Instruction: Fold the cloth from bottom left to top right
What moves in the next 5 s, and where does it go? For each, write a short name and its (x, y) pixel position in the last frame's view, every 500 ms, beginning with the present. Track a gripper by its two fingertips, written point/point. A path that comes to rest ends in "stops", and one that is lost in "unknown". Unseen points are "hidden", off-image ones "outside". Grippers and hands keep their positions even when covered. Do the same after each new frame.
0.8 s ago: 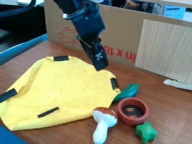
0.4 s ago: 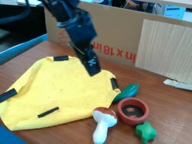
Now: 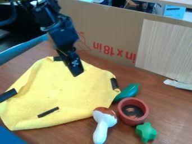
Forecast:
yellow cloth with black tape: (59, 92) (59, 92) (59, 92) (59, 92) (59, 92) (59, 92) (59, 92) (60, 92) (64, 91) (72, 88) (80, 85)
black robot gripper: (79, 75)/(71, 66) (60, 82)/(48, 71) (45, 89)/(30, 78) (29, 95)/(12, 85) (22, 100)/(6, 89) (18, 103)/(2, 92) (13, 104)/(4, 98) (16, 99)/(11, 96) (29, 92)/(27, 90) (58, 82)/(56, 81) (86, 72)/(84, 71)

